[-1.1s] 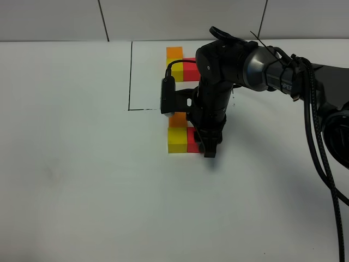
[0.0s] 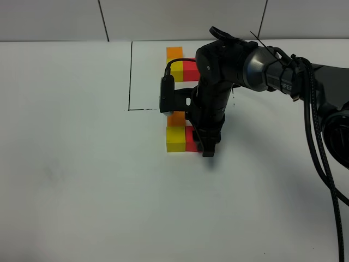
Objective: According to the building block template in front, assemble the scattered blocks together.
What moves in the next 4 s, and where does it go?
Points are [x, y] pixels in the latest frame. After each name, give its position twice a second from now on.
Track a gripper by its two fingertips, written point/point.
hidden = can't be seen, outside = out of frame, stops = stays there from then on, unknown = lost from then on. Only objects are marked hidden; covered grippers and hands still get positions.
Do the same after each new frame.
black robot gripper: [208, 156]/[208, 146] [225, 145]/[226, 129] [271, 117]/[273, 106] outside outside outside outside outside outside

